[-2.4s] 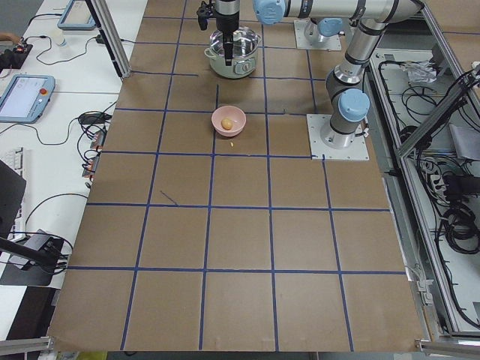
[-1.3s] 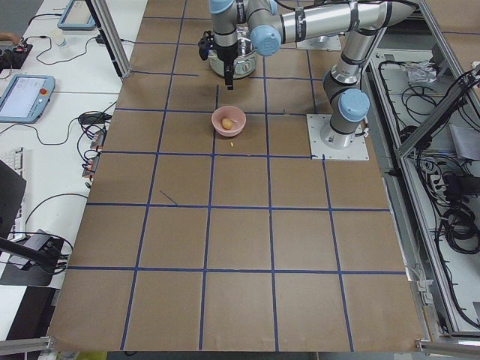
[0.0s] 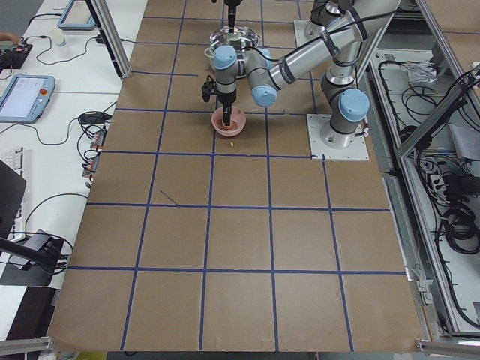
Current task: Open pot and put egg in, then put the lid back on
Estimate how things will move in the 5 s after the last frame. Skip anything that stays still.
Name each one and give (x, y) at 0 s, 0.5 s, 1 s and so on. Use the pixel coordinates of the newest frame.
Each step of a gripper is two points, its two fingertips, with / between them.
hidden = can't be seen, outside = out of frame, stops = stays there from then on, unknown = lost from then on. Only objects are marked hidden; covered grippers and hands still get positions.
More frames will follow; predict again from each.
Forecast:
glass pot lid: (234, 41) (232, 38) (230, 35) (228, 28) (225, 17) (223, 10) (223, 7) (223, 5) (224, 4) (226, 3) (228, 2)
robot's left gripper: (228, 125)/(229, 110) (226, 128)/(229, 113) (228, 129)/(234, 115) (226, 128)/(235, 115) (226, 128)/(236, 116) (225, 128)/(237, 116) (224, 129)/(237, 117) (223, 128)/(237, 117) (223, 129)/(236, 119) stops
robot's right gripper: (233, 35)/(234, 24) (235, 38)/(235, 29) (234, 38)/(234, 32) (228, 27)/(229, 21) (224, 15)/(225, 9) (223, 6)/(223, 0) (223, 4)/outside (223, 3)/outside outside outside outside

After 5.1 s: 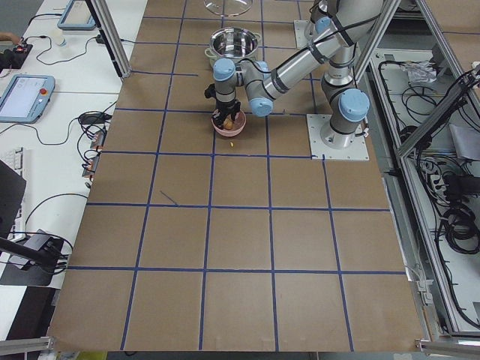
brown egg: (228, 124) (228, 124) (227, 124) (226, 122) (222, 105) (220, 87) (223, 72) (226, 56) (228, 47) hidden hidden
robot's left gripper: (222, 128)/(233, 120) (224, 128)/(232, 122) (224, 127)/(231, 122) (222, 124)/(229, 119) (219, 114)/(225, 109) (215, 87)/(220, 82) (220, 62)/(223, 56) (227, 50)/(228, 44) (228, 50)/(228, 44) (229, 53)/(229, 47) (230, 56)/(230, 50)

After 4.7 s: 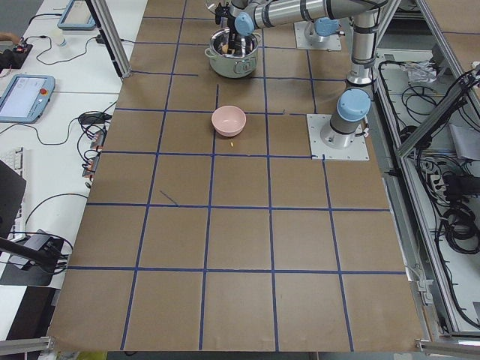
glass pot lid: (229, 2) (229, 2) (229, 2) (229, 2) (229, 2) (229, 2) (230, 2) (230, 2) (229, 14) (227, 25) (228, 34)
robot's right gripper: outside outside outside outside outside outside outside outside (230, 0)/outside (227, 18)/(228, 13) (229, 32)/(230, 26)

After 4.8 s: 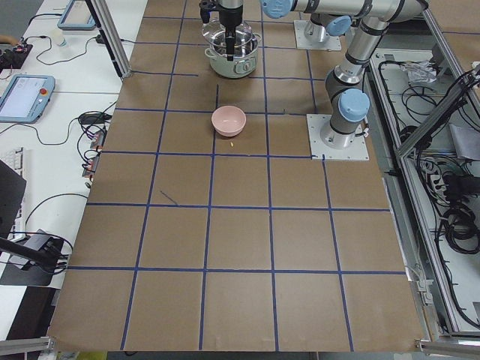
glass pot lid: (227, 32) (231, 37) (233, 38) stops
robot's right gripper: (228, 29)/(228, 24) (232, 34)/(232, 28) (235, 36)/(235, 30) (235, 36)/(235, 30) (235, 36)/(235, 30) (235, 36)/(235, 31) (235, 36)/(235, 30) (232, 34)/(232, 26) (222, 13)/(224, 3) outside outside

